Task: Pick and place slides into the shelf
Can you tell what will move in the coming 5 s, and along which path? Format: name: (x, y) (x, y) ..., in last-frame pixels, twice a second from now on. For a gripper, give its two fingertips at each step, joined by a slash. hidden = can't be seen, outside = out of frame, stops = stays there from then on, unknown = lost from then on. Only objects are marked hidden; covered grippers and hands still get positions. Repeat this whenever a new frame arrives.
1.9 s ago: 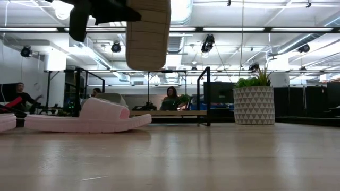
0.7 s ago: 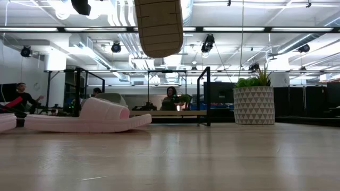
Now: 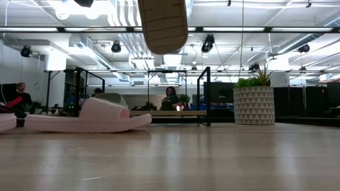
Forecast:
beige slide sandal: (162, 8) (161, 22) (161, 21) (160, 25) (159, 29) (160, 33) (161, 36) (156, 48) (149, 61) (143, 74) (139, 84)
robot's left gripper: outside (135, 6)/(134, 14) outside outside (139, 12)/(137, 15) (155, 31)/(153, 37) (158, 40)/(157, 44) (157, 44)/(157, 44) (140, 46)/(140, 46) (138, 65)/(138, 65) (132, 78)/(132, 78)
robot's right gripper: outside (169, 1)/outside (169, 6)/(168, 4) (171, 16)/(170, 13) (171, 18)/(170, 16) (173, 23)/(172, 20) (173, 23)/(172, 21) (172, 21)/(170, 19) (179, 30)/(176, 20) (182, 35)/(180, 27) (187, 46)/(184, 38)

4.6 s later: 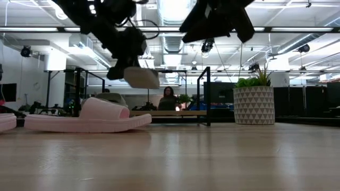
beige slide sandal: (141, 77) (138, 85) (135, 94) (131, 102) stops
robot's left gripper: (137, 68)/(137, 68) (132, 80)/(132, 80) (131, 88)/(131, 88) (134, 84)/(129, 92) (135, 80)/(133, 87) (147, 51)/(146, 53) (135, 8)/(130, 4) (121, 9)/(117, 1) (115, 11)/outside (97, 29)/(88, 7) (91, 60)/(96, 45)
robot's right gripper: (184, 40)/(181, 31) (187, 46)/(184, 38) (187, 46)/(184, 38) (187, 46)/(185, 38) (187, 47)/(185, 39) (189, 44)/(187, 38) outside outside stops

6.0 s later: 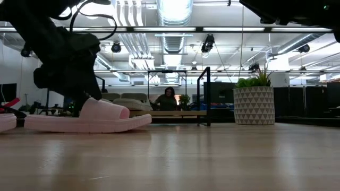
pink slide sandal: (89, 118) (89, 118) (93, 114) (97, 55) (97, 35) (96, 26) (99, 22) (106, 22) (133, 30) (165, 39) (180, 58)
robot's left gripper: (90, 102)/(100, 96) (94, 107)/(103, 102) (104, 103)/(106, 102) (111, 39)/(111, 38) (101, 10)/(101, 10) outside outside outside (119, 12)/outside (100, 12)/(100, 5) (103, 16)/(103, 11)
robot's right gripper: outside/(239, 0) outside/(239, 0) outside/(239, 0) outside outside (155, 18)/(149, 3) (147, 10)/outside (146, 8)/(146, 7) (157, 13)/(157, 12) (174, 24)/(175, 23) (179, 42)/(180, 42)

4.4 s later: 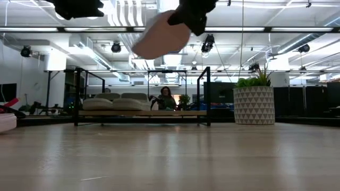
pink slide sandal: (162, 35) (177, 54) (182, 78) (184, 89) (187, 95) (189, 102) stops
robot's left gripper: (102, 12)/(102, 6) (101, 14)/(102, 8) (103, 18)/(104, 14) (103, 18)/(104, 14) (105, 20)/(105, 16) (106, 22)/(106, 19) (106, 23)/(106, 19) (97, 39)/(94, 30) (72, 52)/(63, 32) outside outside
robot's right gripper: (171, 22)/(172, 21) (177, 36)/(178, 35) (180, 64)/(181, 63) (183, 84)/(184, 83) (184, 91)/(185, 88) (178, 102)/(181, 95) (170, 88)/(173, 82) (173, 0)/(174, 4) (201, 1)/(199, 6) (202, 5)/(200, 8) (202, 7)/(200, 10)

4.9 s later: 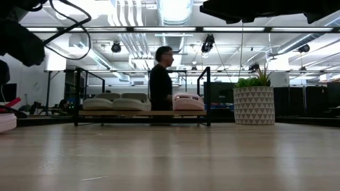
pink slide sandal: (3, 122) (3, 121) (0, 110) (8, 44) (51, 32) (95, 20) (90, 11) (94, 7) (113, 3) (145, 20) (158, 47)
robot's right gripper: (202, 7)/(200, 10) (202, 8)/(200, 10) (202, 8)/(200, 11) (202, 7)/(200, 7) outside (146, 9)/outside (138, 7)/outside outside (141, 5)/(141, 2) (161, 17)/(161, 16) (161, 33)/(162, 32)

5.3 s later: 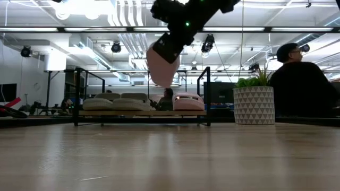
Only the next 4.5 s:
pink slide sandal: (163, 64) (163, 74) (162, 82) (162, 90) (162, 98) (162, 100) stops
robot's left gripper: outside outside outside outside outside outside outside outside outside (103, 2)/(103, 2)
robot's right gripper: (164, 53)/(165, 52) (165, 63)/(165, 62) (166, 73)/(167, 73) (161, 95)/(161, 94) (161, 98)/(162, 95) (164, 98)/(169, 90) (153, 92)/(160, 85) (133, 30)/(141, 30) (159, 8)/(164, 12) (173, 24)/(176, 27)

